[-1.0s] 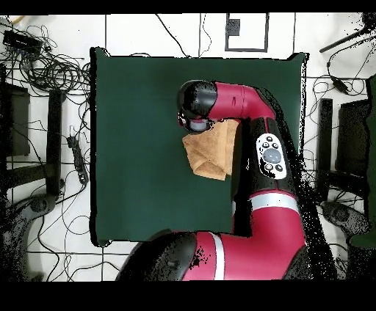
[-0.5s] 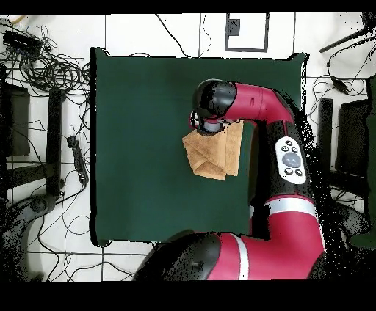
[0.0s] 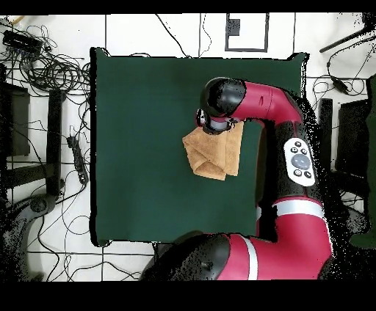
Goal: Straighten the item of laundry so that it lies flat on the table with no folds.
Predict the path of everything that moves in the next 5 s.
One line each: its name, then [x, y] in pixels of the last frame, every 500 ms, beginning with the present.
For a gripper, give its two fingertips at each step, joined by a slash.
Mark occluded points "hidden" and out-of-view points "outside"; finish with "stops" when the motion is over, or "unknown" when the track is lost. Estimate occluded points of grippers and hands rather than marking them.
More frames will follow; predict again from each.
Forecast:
gripper: [213, 128]/[213, 128] [210, 124]/[210, 124] [198, 118]/[198, 118] [191, 119]/[191, 119] [191, 119]/[191, 119] [195, 118]/[195, 118] stops

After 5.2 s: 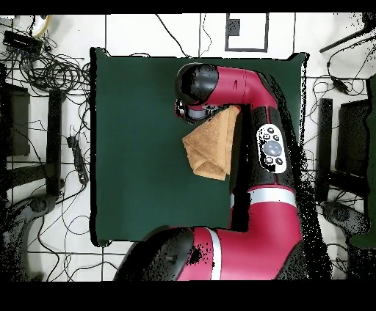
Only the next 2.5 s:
gripper: [195, 118]/[195, 118] [190, 118]/[201, 118] [189, 118]/[201, 118] stops

